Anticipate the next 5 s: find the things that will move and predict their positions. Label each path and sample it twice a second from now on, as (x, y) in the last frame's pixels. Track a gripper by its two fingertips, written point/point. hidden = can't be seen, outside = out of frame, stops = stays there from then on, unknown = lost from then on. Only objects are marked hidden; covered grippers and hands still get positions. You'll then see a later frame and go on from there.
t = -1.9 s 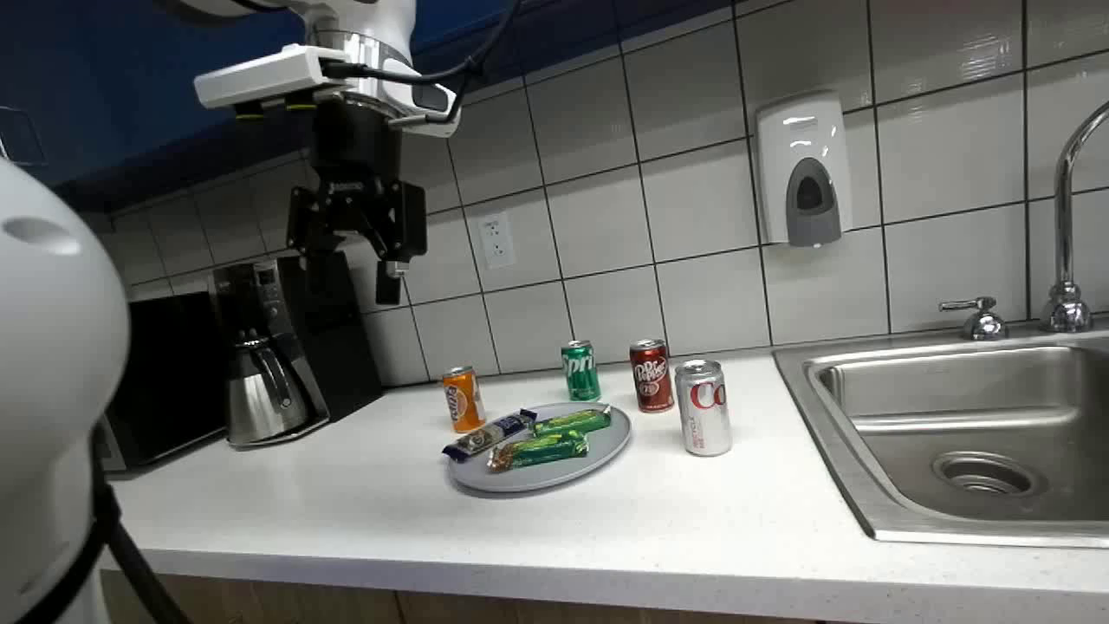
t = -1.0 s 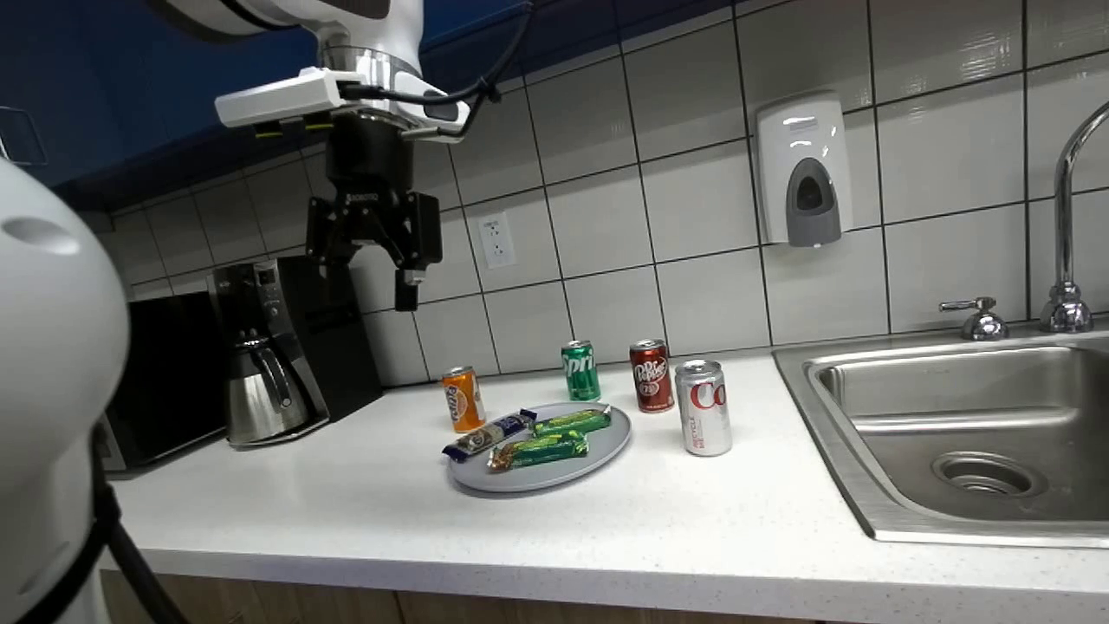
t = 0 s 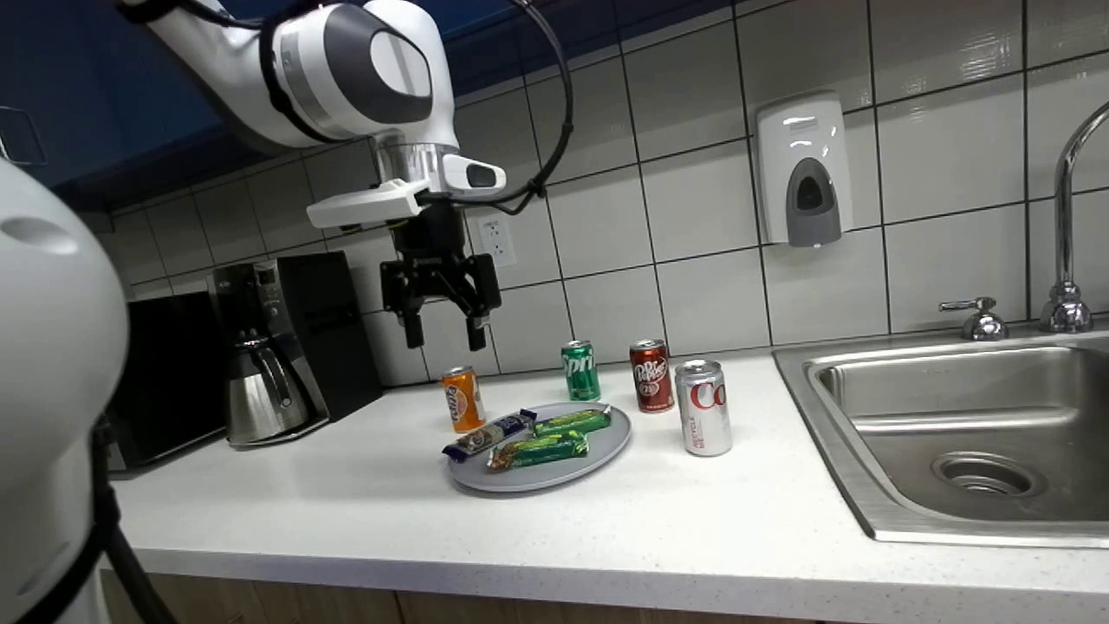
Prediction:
gripper: (478, 347)/(418, 346) (488, 366)/(435, 363) (495, 374)/(448, 370) (502, 386)/(458, 382) (504, 396)/(464, 390) (507, 407)/(469, 399) (509, 410)/(471, 402) (510, 411)/(473, 402) (513, 421)/(476, 410) (513, 434)/(476, 422) (513, 436)/(476, 425)

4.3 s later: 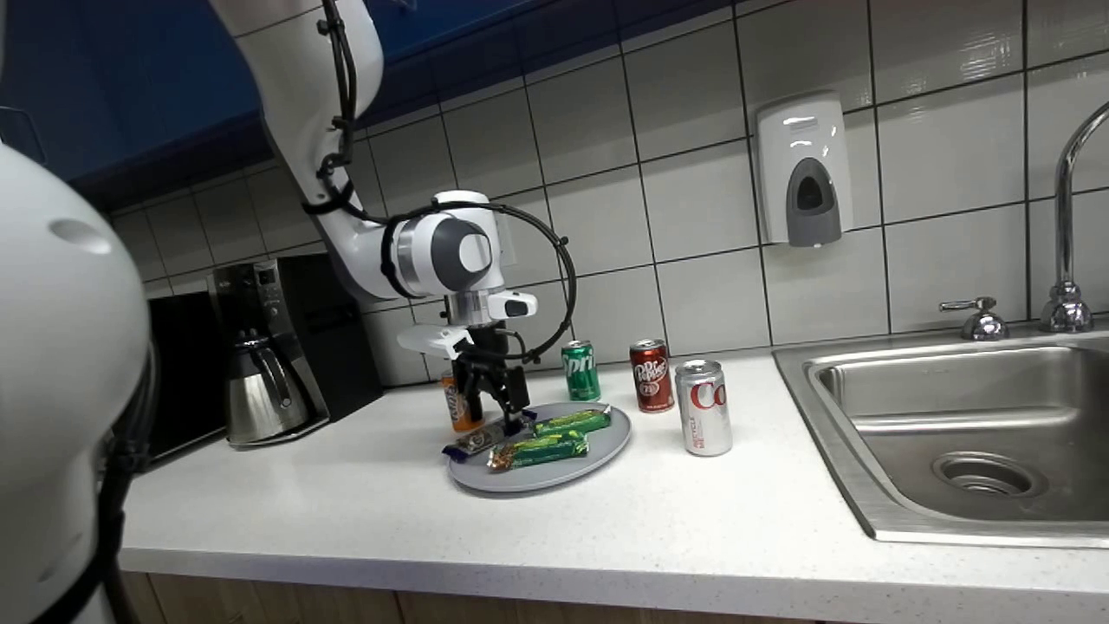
dark blue snack bar: (490, 433) (490, 433) (490, 433) (490, 434) (492, 436) (494, 435) (488, 409) (460, 391) (427, 378) (390, 383) (356, 399)
gripper: (513, 432)/(476, 421) (513, 436)/(476, 425) (515, 436)/(477, 425) (515, 436)/(478, 425) (507, 441)/(484, 433) (500, 439)/(489, 434) (496, 414)/(485, 410) (469, 392)/(458, 388) (433, 379)/(421, 376) (396, 384)/(381, 382) (365, 392)/(349, 391)

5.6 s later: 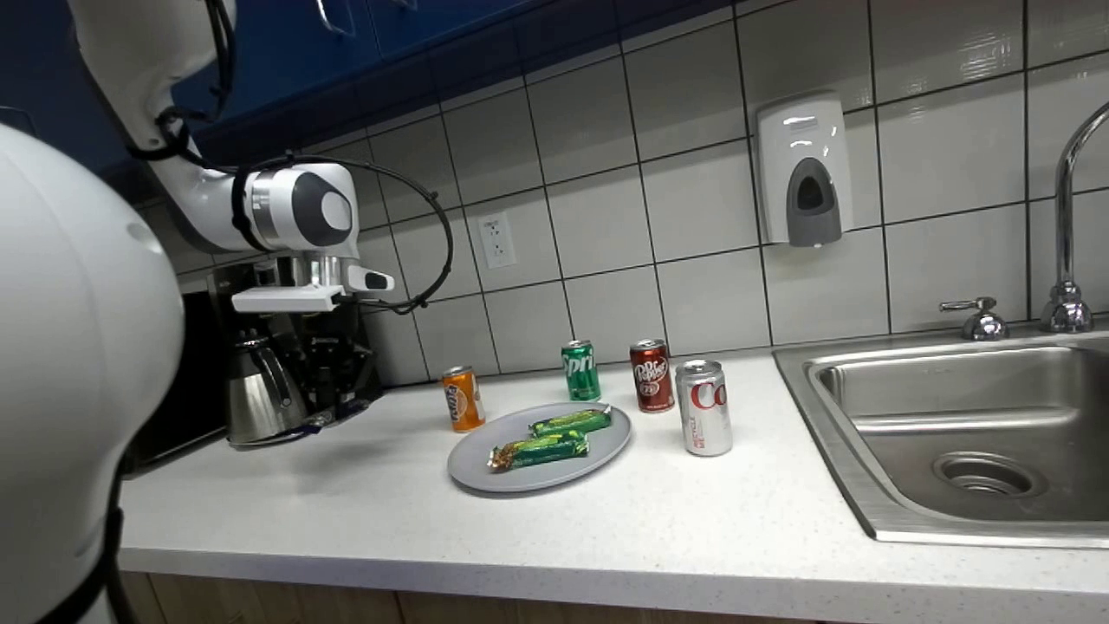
dark blue snack bar: (334, 416) (334, 434) (349, 445) (358, 451) (361, 455) stops
gripper: (343, 414)/(326, 414) (344, 434)/(327, 434) (361, 444)/(345, 445) (368, 453)/(352, 453) (374, 452)/(351, 452) (388, 422)/(338, 423) (389, 390)/(338, 392) (415, 376)/(363, 377) (455, 362)/(404, 362) (497, 359)/(447, 357) (537, 359)/(487, 355)

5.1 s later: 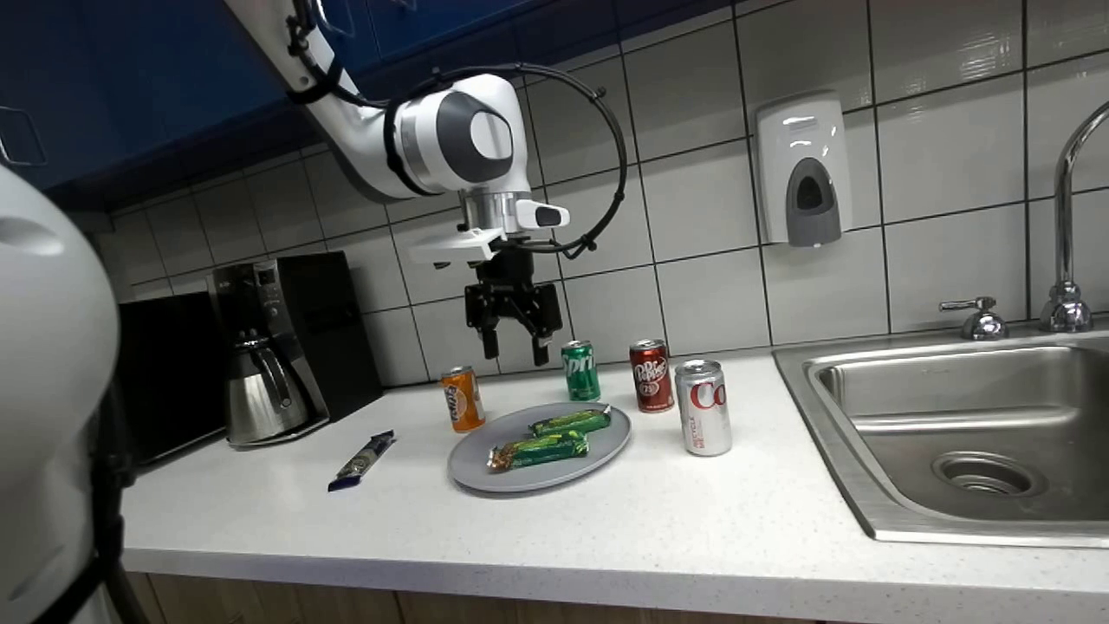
green snack bar: (570, 423) (570, 423) (570, 423) (570, 423) (570, 423) (570, 423) (571, 423) (573, 422) (558, 411) (544, 401) (531, 394)
gripper: (542, 363)/(493, 358) (553, 383)/(509, 375) (570, 399)/(532, 388) (586, 414)/(550, 403) (592, 422)/(556, 410) (594, 426)/(558, 414) (594, 429)/(559, 417) (585, 433)/(568, 428) (580, 428)/(564, 423) (560, 410)/(544, 406) (545, 399)/(529, 395)

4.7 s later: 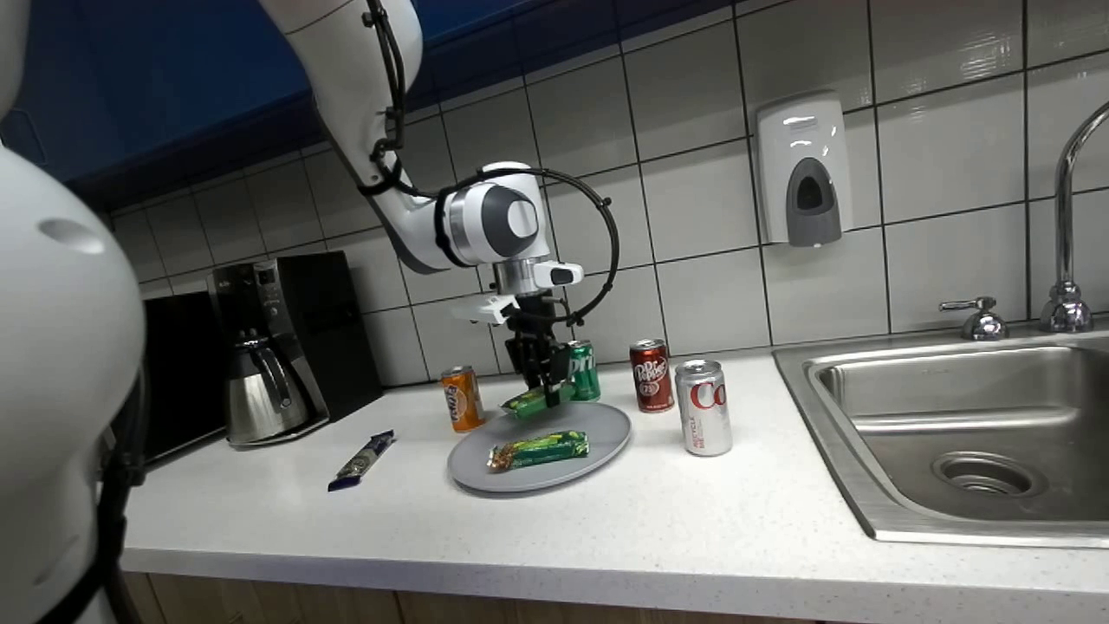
green snack bar: (539, 397) (528, 393) (516, 388) (516, 376) stops
gripper: (554, 405)/(538, 401) (542, 398)/(525, 394) (531, 395)/(514, 392) (532, 381)/(513, 380) (532, 373)/(512, 374) (538, 377)/(517, 378) (545, 376)/(523, 378) (546, 374)/(524, 378) (537, 374)/(515, 379) stops

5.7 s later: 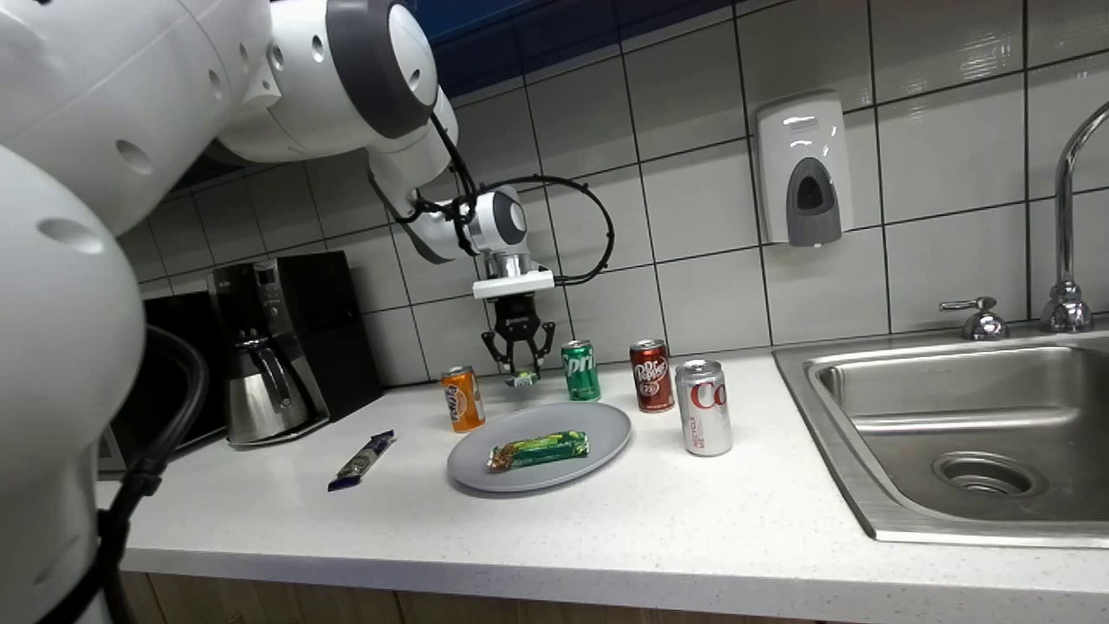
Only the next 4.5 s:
gripper: (537, 379)/(517, 382) (541, 387)/(521, 391) (546, 393)/(522, 397) (555, 378)/(511, 385) (554, 368)/(511, 376) (558, 353)/(514, 361) (554, 338)/(511, 347) (547, 333)/(502, 343) (538, 335)/(488, 345) (530, 351)/(475, 358)

